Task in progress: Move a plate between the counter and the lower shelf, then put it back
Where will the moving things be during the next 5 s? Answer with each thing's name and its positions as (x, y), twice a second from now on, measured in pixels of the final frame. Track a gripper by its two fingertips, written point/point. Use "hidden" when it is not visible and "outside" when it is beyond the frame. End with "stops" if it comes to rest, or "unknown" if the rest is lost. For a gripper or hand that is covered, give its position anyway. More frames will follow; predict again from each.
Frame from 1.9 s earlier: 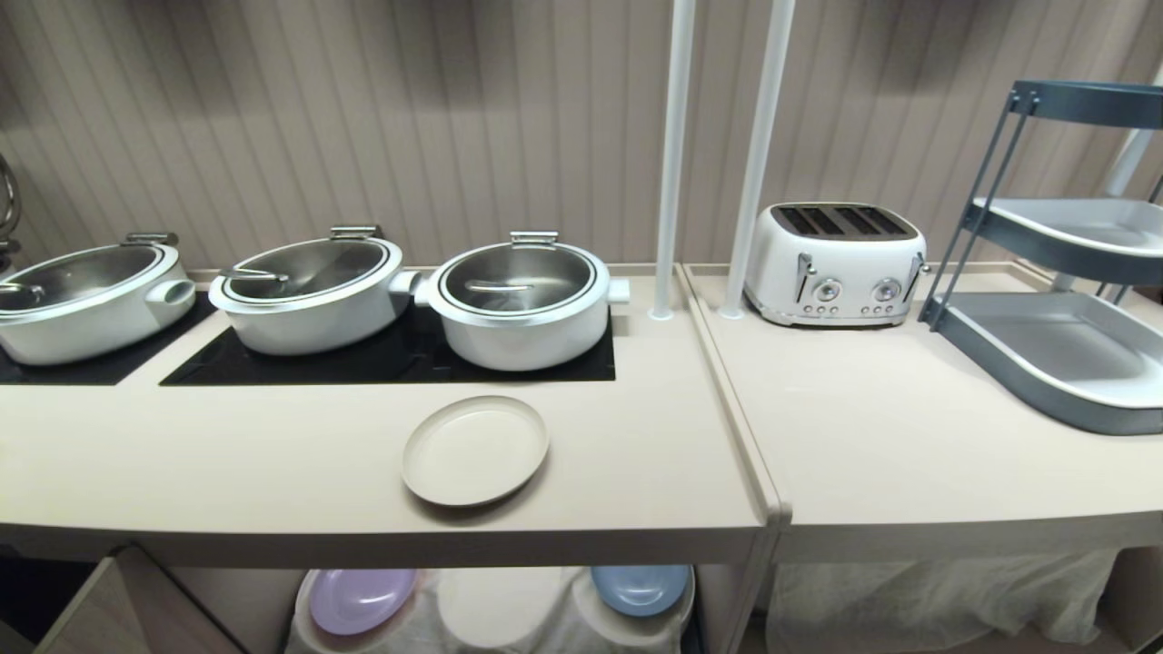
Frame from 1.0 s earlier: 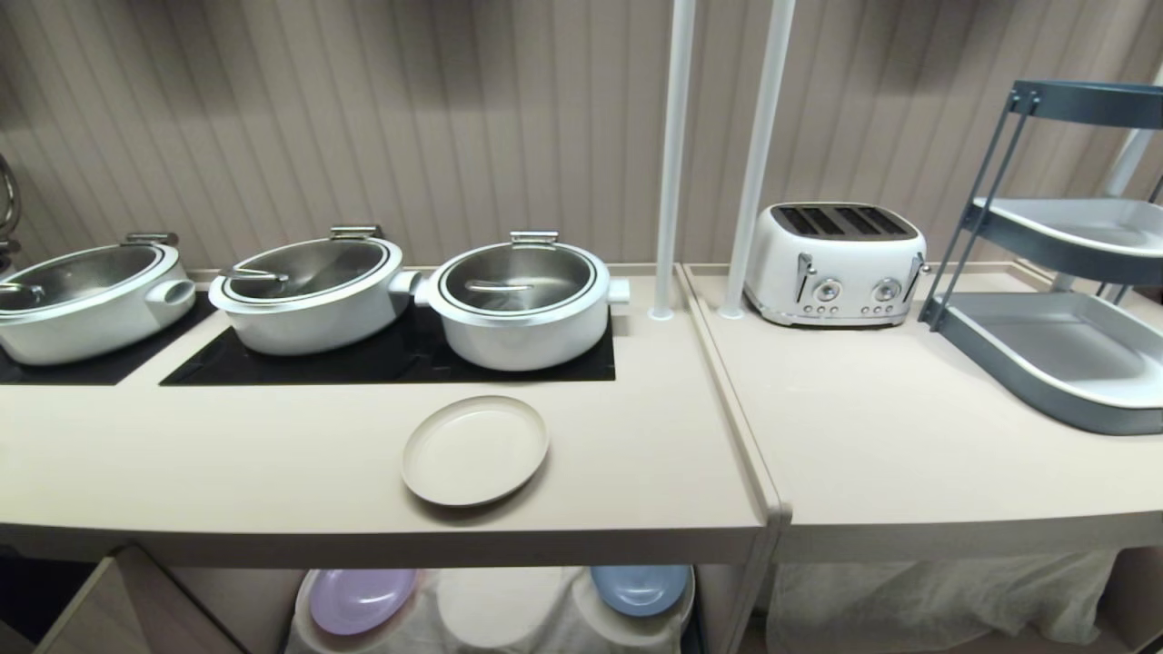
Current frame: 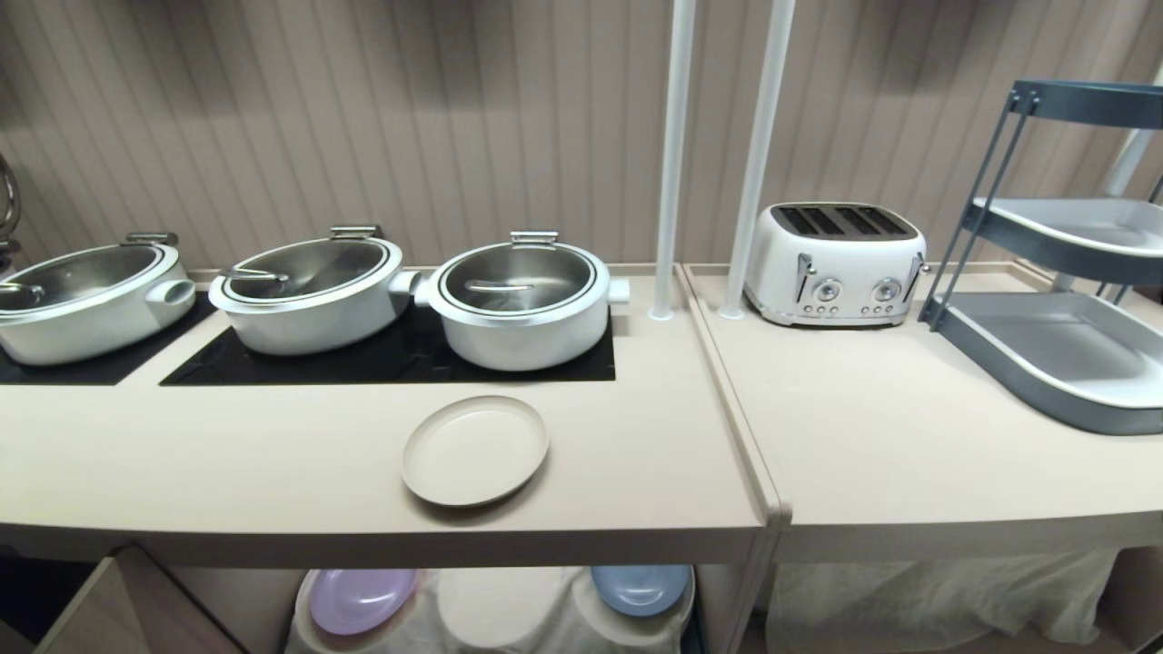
robot's left gripper: outside outside outside outside (93, 540)/(97, 540) (236, 448)/(239, 448) (332, 418)/(335, 417) (392, 428)/(394, 427) (394, 447)/(405, 443) (374, 446)/(426, 430) (365, 445)/(431, 428)

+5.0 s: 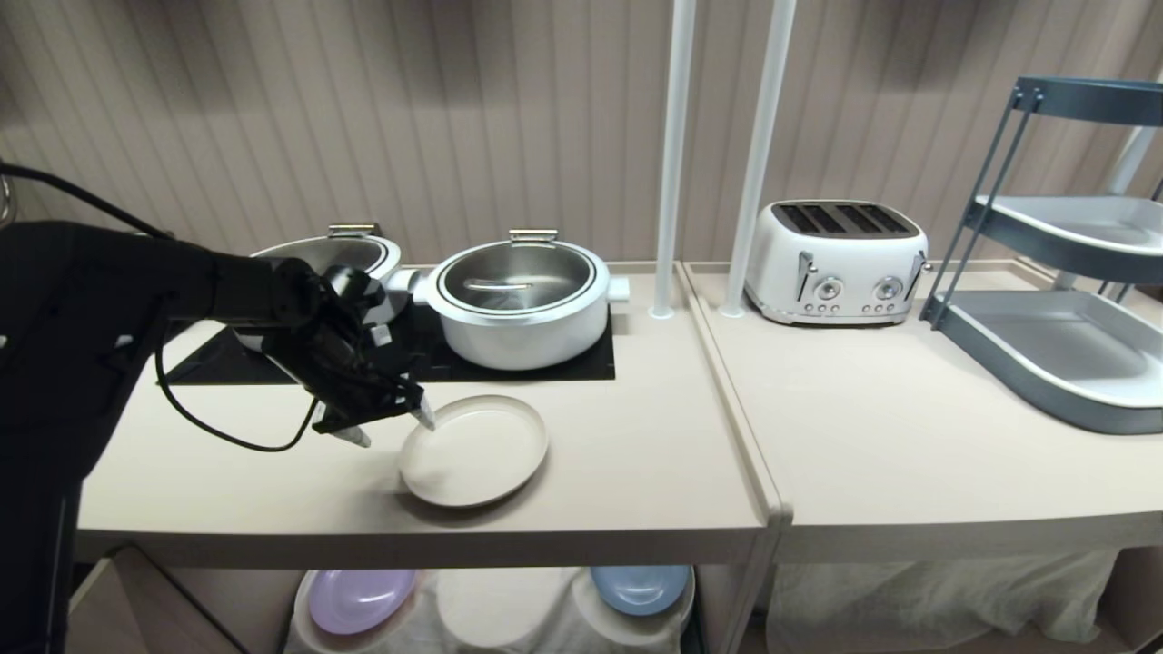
beige plate: (474, 451) (474, 451) (474, 451) (474, 451) (474, 451) (474, 451) (473, 448) (472, 447) (469, 454) (458, 481) (443, 520)
robot's left gripper: (365, 445)/(431, 428) (367, 455)/(436, 439) (370, 454)/(441, 438) (366, 456)/(437, 445) (369, 455)/(440, 444) (372, 457)/(442, 446) (398, 455)/(418, 452) (405, 454)/(412, 452) (401, 454)/(408, 453) (382, 486)/(386, 485) (353, 523)/(358, 521)

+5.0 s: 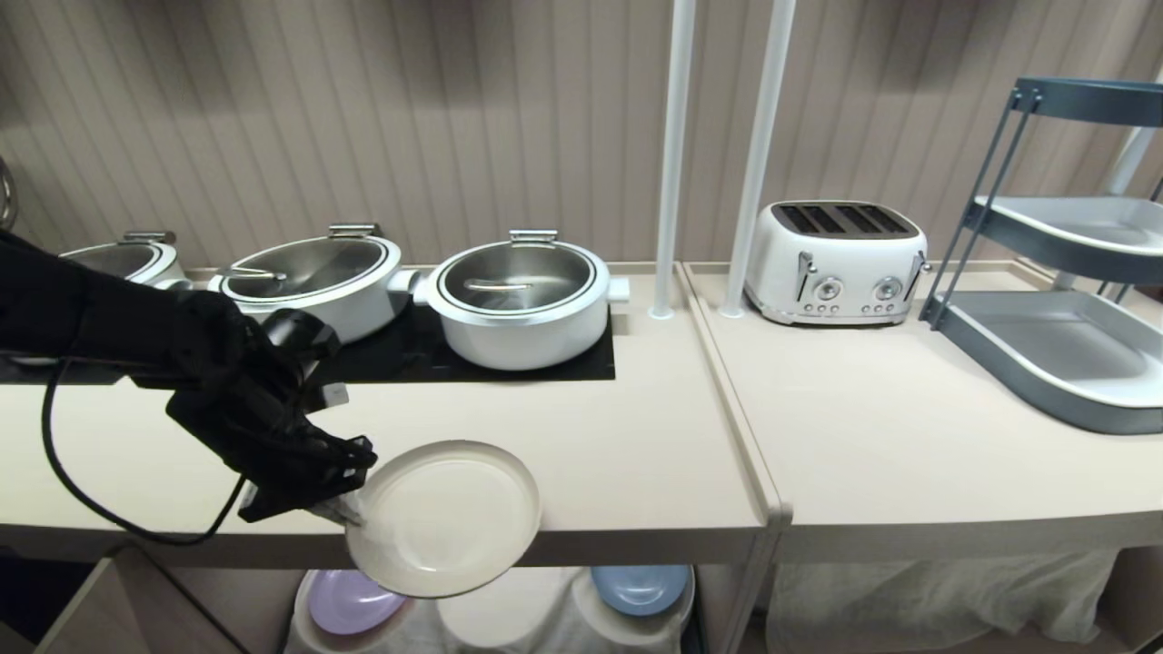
beige plate: (443, 520) (418, 574) (394, 634) hidden hidden hidden hidden hidden hidden hidden hidden
robot's left gripper: (353, 523)/(358, 521) (316, 581)/(321, 579) outside outside outside outside outside outside outside outside outside

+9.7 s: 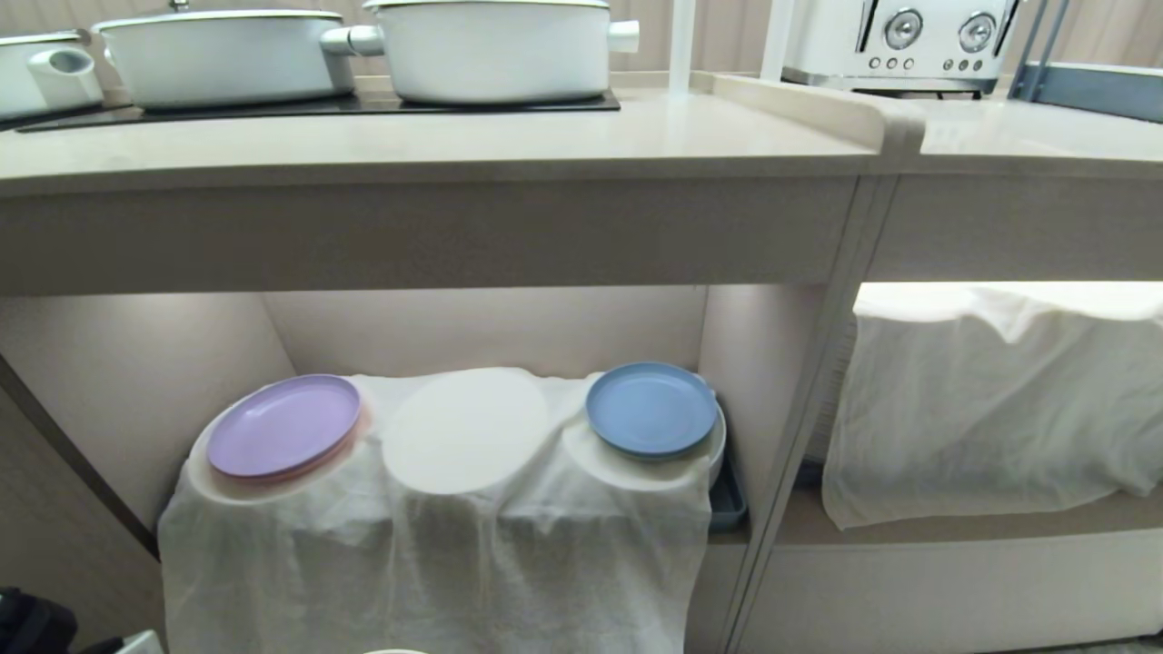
beige plate: hidden hidden hidden (393, 605) (416, 523) (437, 464) (448, 433) (455, 423) stops
robot's left gripper: outside outside outside outside (336, 563)/(340, 559) (367, 514)/(371, 511) (387, 484)/(390, 480) (398, 465)/(401, 462) stops

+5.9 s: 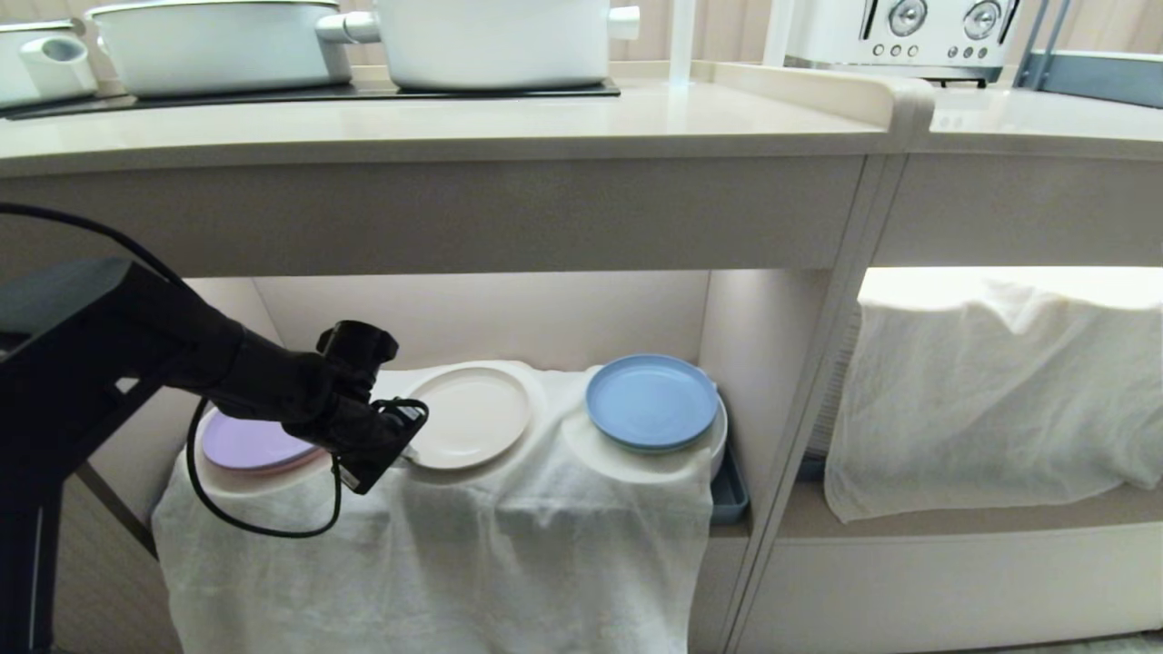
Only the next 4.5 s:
robot's left gripper: (412, 463)/(414, 460) (412, 464)/(414, 460) (400, 475)/(426, 441) (388, 483)/(428, 431) (379, 480)/(425, 420) (367, 500)/(419, 435) (351, 520)/(408, 449) (349, 520)/(391, 468) (351, 528)/(353, 525) (325, 575)/(327, 573)

